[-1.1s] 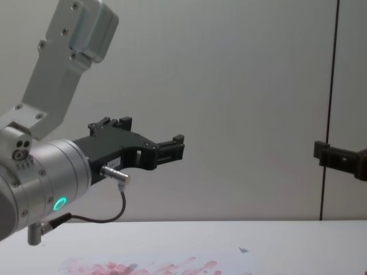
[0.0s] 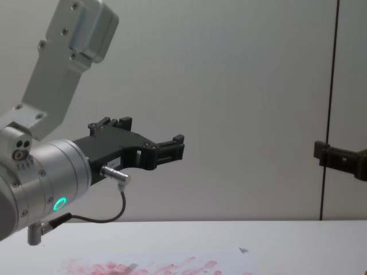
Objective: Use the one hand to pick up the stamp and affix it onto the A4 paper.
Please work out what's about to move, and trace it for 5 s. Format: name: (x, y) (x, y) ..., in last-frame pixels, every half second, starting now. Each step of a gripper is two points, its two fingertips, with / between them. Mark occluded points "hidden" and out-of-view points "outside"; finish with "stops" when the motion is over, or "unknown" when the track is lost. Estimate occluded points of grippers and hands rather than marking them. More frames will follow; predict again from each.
wooden stamp: (366, 274) (366, 274) (366, 274) (366, 274) (366, 274) hidden hidden hidden (343, 232) (278, 230) (253, 265)
right gripper: (317, 150)/(366, 144) outside outside outside outside outside outside outside (338, 231)/(354, 227) (273, 231)/(288, 227) (249, 265)/(263, 263)

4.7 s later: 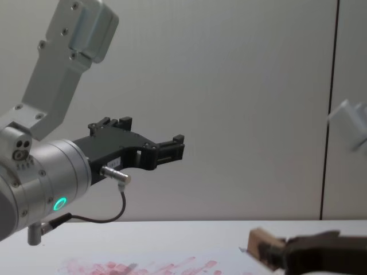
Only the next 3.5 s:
wooden stamp: (267, 249) (244, 274) (236, 274) (276, 218) (344, 223) hidden hidden hidden
white paper with red marks: (157, 269) (154, 269) (148, 269) stops
right gripper: (261, 251)/(276, 245) (241, 274)/(255, 274) (233, 274)/(248, 274) (272, 217)/(286, 214) (341, 224)/(352, 220) outside outside outside

